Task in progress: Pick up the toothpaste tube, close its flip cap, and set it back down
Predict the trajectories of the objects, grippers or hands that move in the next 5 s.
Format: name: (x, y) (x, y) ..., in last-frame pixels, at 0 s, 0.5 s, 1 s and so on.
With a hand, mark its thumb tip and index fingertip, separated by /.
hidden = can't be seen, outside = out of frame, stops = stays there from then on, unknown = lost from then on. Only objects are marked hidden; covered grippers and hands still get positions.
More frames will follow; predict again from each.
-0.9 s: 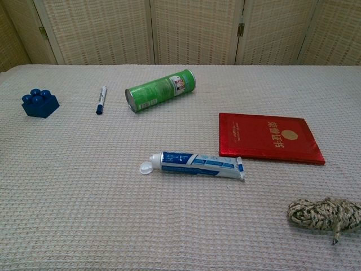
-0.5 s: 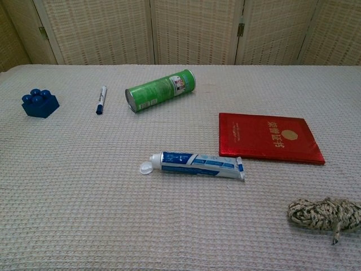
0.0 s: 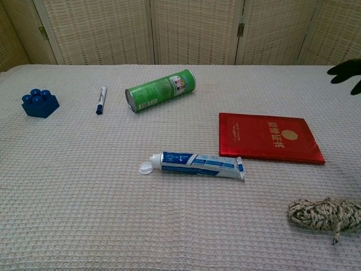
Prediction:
blue and white toothpaste tube: (195, 165) (195, 165) (195, 165) (195, 165) (195, 166) (190, 164) (176, 138) (169, 116) (154, 116) (148, 124) (146, 132)
left robot hand: outside outside outside outside outside outside outside (46, 97)/(70, 23) (70, 102)/(97, 25) (84, 102)/(112, 22) (98, 101)/(127, 19)
right robot hand: (360, 121)/(328, 72) (255, 158)/(226, 112) (213, 170)/(194, 141) (200, 175)/(185, 152) (196, 175)/(186, 156) (189, 169)/(182, 152) (177, 146)/(173, 124) (174, 127)/(171, 103) (159, 128)/(158, 104) (153, 137)/(151, 111) (148, 147)/(149, 117)

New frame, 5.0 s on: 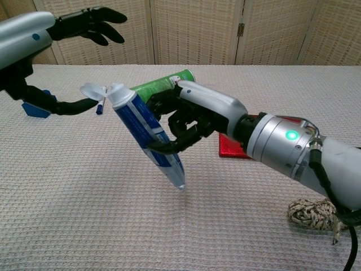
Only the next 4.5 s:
blue and white toothpaste tube: (146, 132) (148, 136) (145, 135) (118, 133) (94, 131) (88, 134) (99, 139) (135, 146) (164, 156) (167, 162)
left robot hand: (98, 101)/(126, 19) (101, 95)/(129, 13) (101, 81)/(123, 6) (90, 23)/(128, 19) (101, 21)/(138, 36) (110, 39)/(142, 49) (103, 39)/(135, 47) (74, 36)/(110, 43) (47, 40)/(82, 46) (19, 72)/(36, 40)
right robot hand: (148, 147)/(149, 116) (149, 151)/(150, 119) (147, 151)/(148, 119) (120, 151)/(121, 119) (95, 148)/(97, 117) (87, 148)/(91, 117) (99, 152)/(99, 122) (135, 156)/(130, 130) (165, 144)/(148, 124) (219, 99)/(191, 82)

